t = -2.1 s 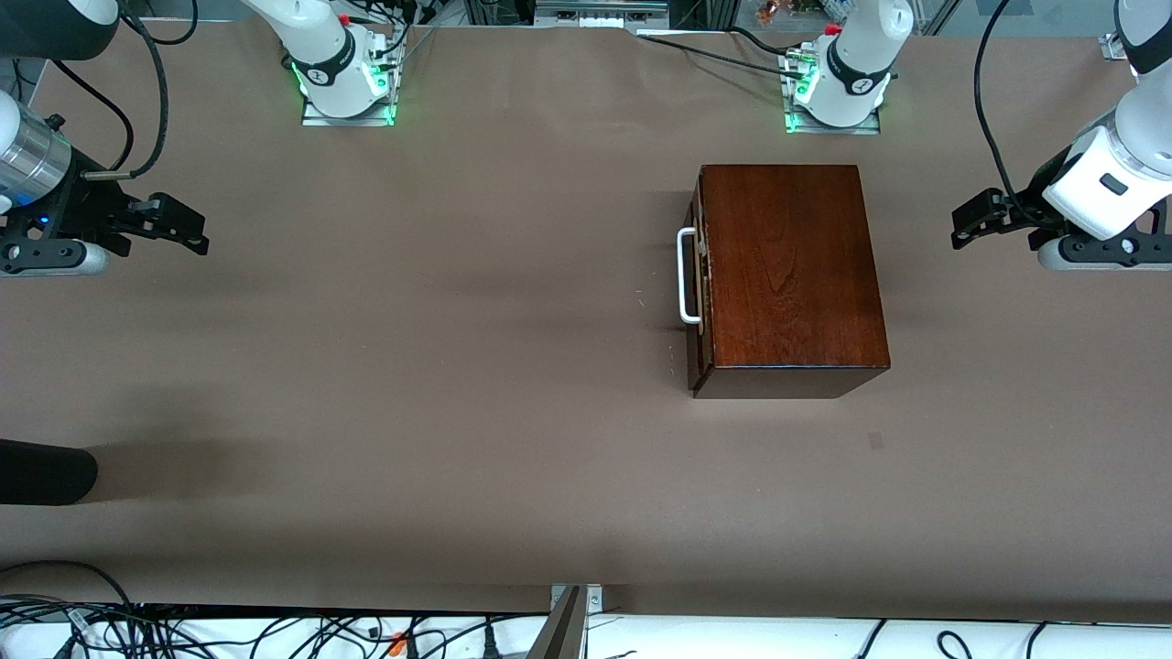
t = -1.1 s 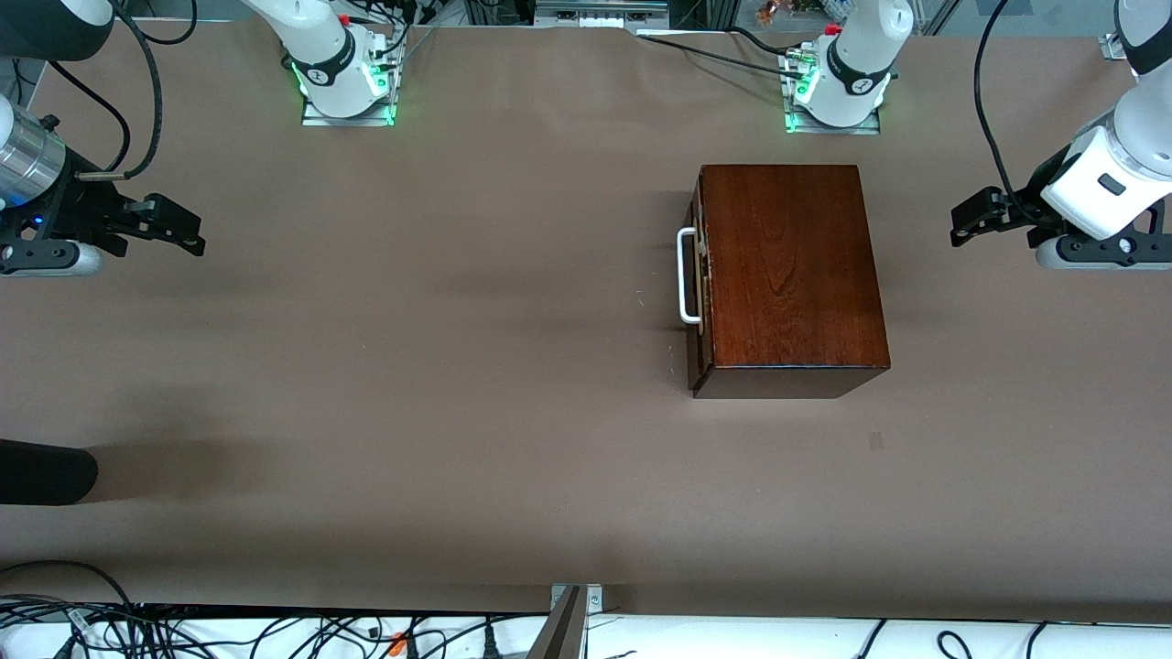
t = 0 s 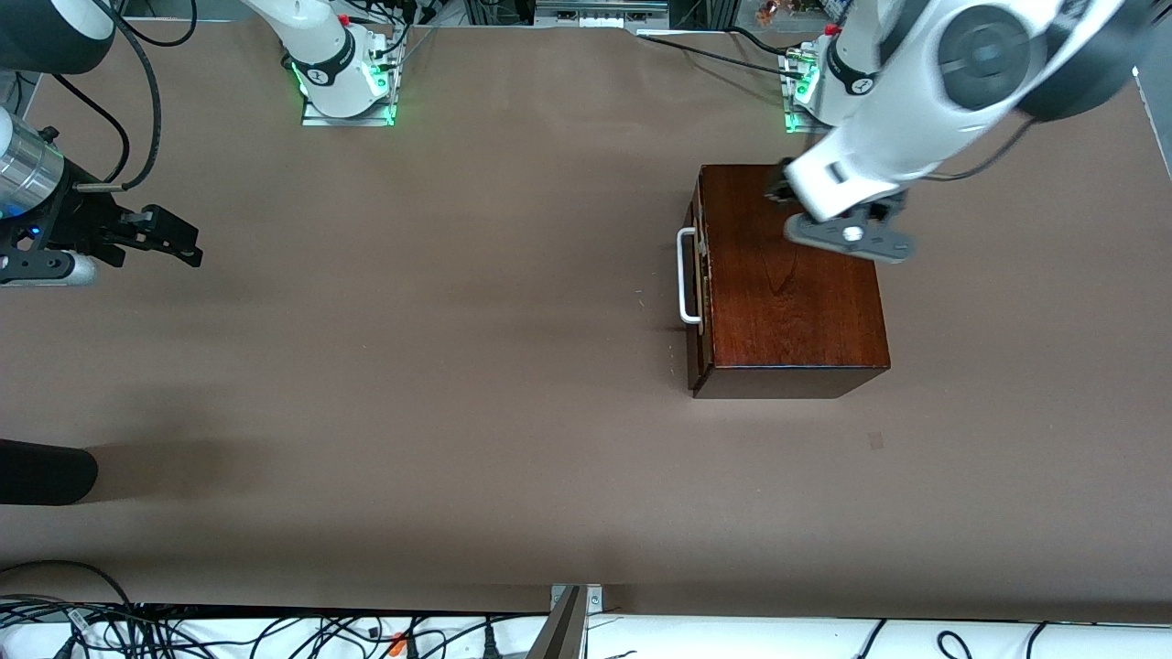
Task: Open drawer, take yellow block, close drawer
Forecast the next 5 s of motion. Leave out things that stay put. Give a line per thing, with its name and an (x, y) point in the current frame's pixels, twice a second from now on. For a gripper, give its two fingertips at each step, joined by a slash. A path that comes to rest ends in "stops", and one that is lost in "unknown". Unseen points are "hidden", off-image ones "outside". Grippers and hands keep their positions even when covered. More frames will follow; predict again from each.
robot's left gripper: (773, 204)/(839, 219) (637, 230)/(696, 235) (634, 232)/(693, 236) (634, 232)/(693, 236) (629, 234)/(687, 238) (630, 234)/(687, 238) (615, 256)/(668, 253) (614, 257)/(667, 254) (620, 264)/(671, 261) (628, 270)/(679, 267) (632, 274)/(682, 268)
robot's right gripper: (125, 260)/(196, 260) (135, 255)/(205, 255) (145, 235)/(214, 235) (131, 237)/(202, 236) (125, 235)/(197, 235) (131, 243)/(202, 243) stops

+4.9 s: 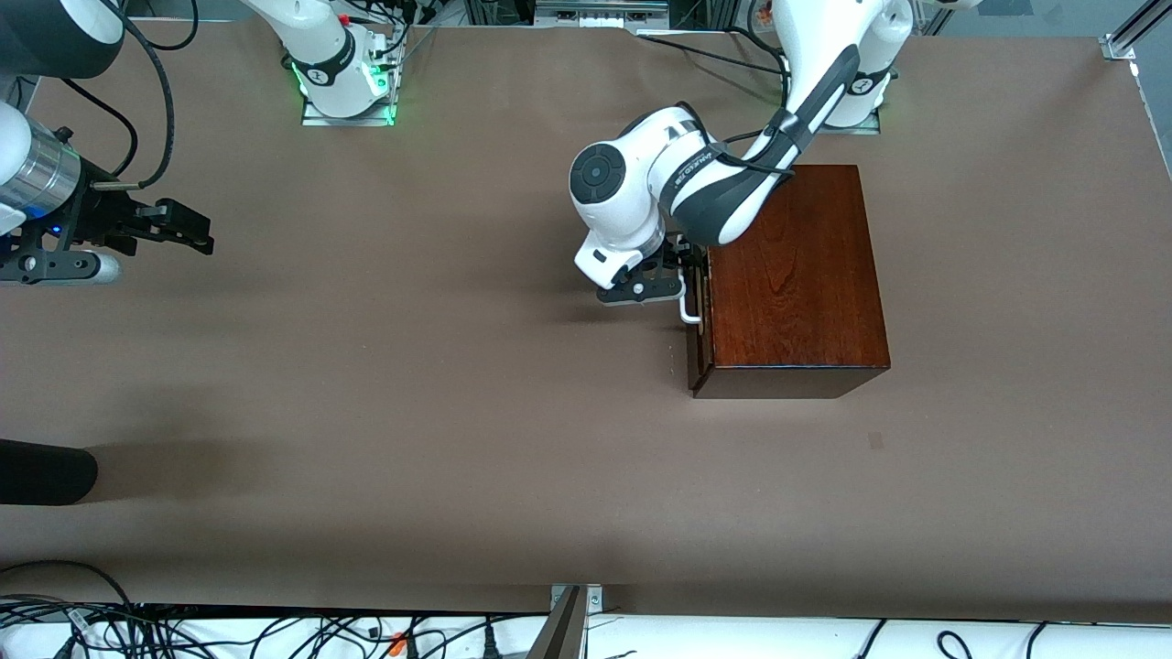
wooden drawer with white handle: (773, 278) (773, 278) (773, 278) (769, 278) (750, 278) (732, 278) (715, 278) stops
yellow block: hidden hidden hidden hidden (692, 253) (684, 253) (668, 253) (663, 253) hidden (663, 253) (663, 253)
robot's left gripper: (632, 274)/(682, 269) (634, 272)/(684, 266) (635, 271)/(685, 265) (631, 274)/(680, 267) (603, 273)/(653, 266) (591, 271)/(640, 264) (570, 270)/(620, 262) (575, 261)/(627, 254) (654, 277)/(716, 271) (833, 274)/(907, 277) (946, 263)/(1022, 268)
robot's right gripper: (137, 248)/(207, 247) (137, 248)/(207, 247) (137, 248)/(207, 247) (137, 248)/(207, 247) (137, 248)/(207, 247) (137, 248)/(207, 247) (136, 248)/(207, 248) (136, 248)/(206, 248) (138, 249)/(208, 248) (205, 257)/(274, 248) (385, 245)/(445, 218)

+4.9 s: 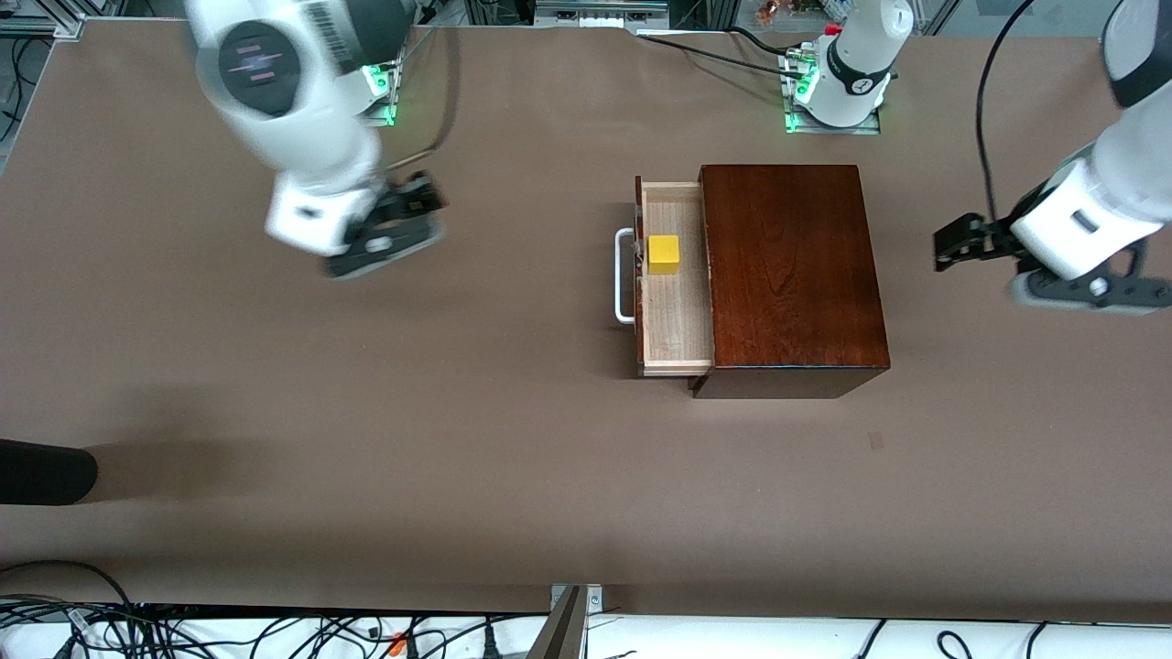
yellow block: (663, 253) (663, 253) (663, 253) (663, 253) (663, 253) (663, 253) (659, 244) (651, 228) (617, 220) (444, 259) (282, 297)
robot's left gripper: (937, 264)/(1012, 271) (973, 240)/(1049, 243) (966, 235)/(1042, 239) (969, 235)/(1045, 239) (969, 235)/(1045, 239) (969, 235)/(1045, 239) (969, 235)/(1045, 238) (968, 233)/(1044, 236) (968, 233)/(1044, 236) (967, 232)/(1043, 235) (956, 230)/(1029, 235)
robot's right gripper: (363, 247)/(425, 221) (524, 251)/(558, 203) (609, 262)/(623, 212) (641, 258)/(647, 211) (661, 262)/(664, 216) (662, 274)/(664, 230) (659, 272)/(660, 247) (656, 260)/(657, 234) (616, 225)/(624, 195) (447, 252)/(474, 220) (255, 301)/(296, 275)

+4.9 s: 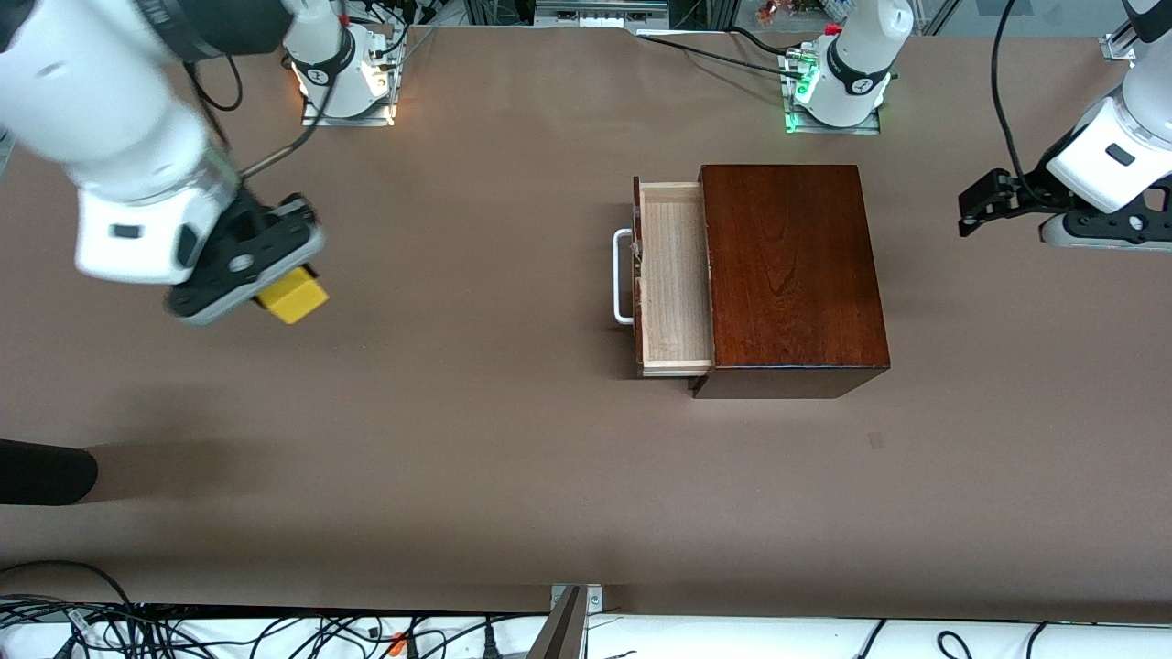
wooden drawer with white handle: (710, 278) (710, 278) (710, 278) (710, 278) (710, 278) (731, 278) (754, 278) (766, 278) stops
yellow block: (291, 293) (212, 326) (229, 340) (282, 336) (321, 338) (328, 344) (333, 349) stops
robot's left gripper: (963, 231)/(1037, 235) (816, 218)/(881, 240) (670, 204)/(714, 249) (583, 229)/(596, 281) (589, 252)/(584, 301) (612, 252)/(607, 301) (649, 254)/(645, 304) (665, 262)/(662, 313) (670, 264)/(667, 315) (632, 238)/(649, 290) (698, 217)/(750, 257)
robot's right gripper: (267, 300)/(308, 273) (182, 331)/(217, 317) (216, 339)/(249, 332) (273, 334)/(303, 329) (310, 337)/(338, 332) (323, 347)/(350, 343) (307, 356)/(348, 351) (224, 324)/(284, 314) (156, 261)/(226, 251) (134, 232)/(205, 230) (135, 242)/(206, 240)

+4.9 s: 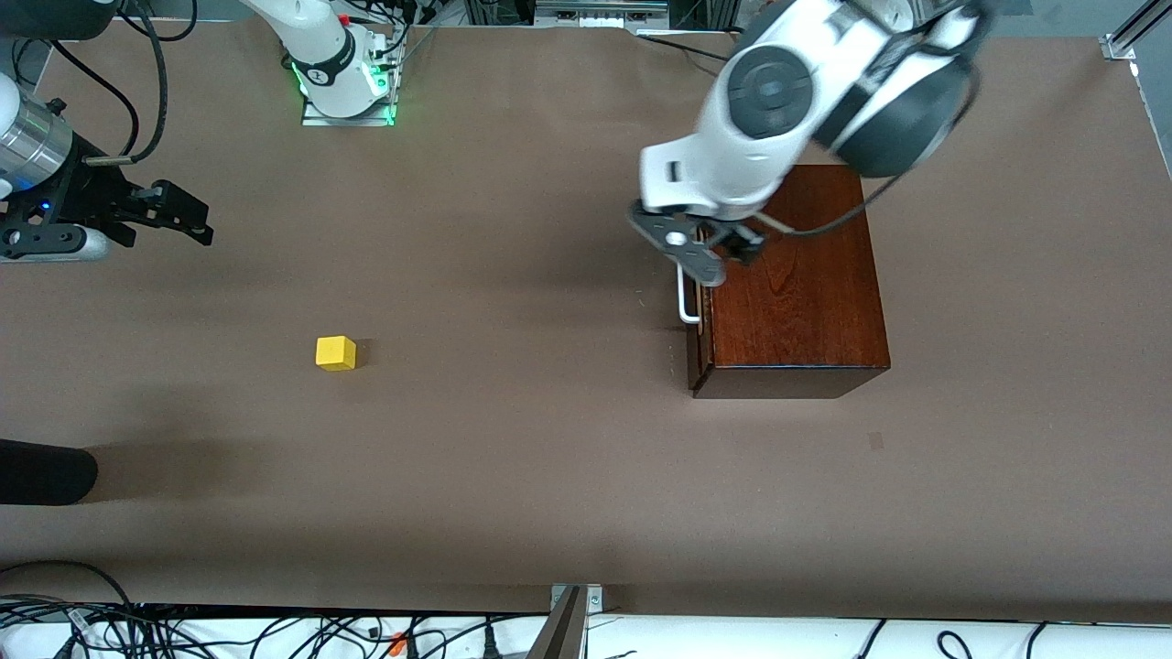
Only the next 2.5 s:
robot's left gripper: (678, 212)/(727, 253) (866, 252)/(937, 274) (972, 234)/(1048, 236) (959, 225)/(1032, 228) stops
robot's right gripper: (135, 240)/(206, 239) (132, 246)/(204, 244) (138, 280)/(209, 279) (124, 280)/(195, 280) stops

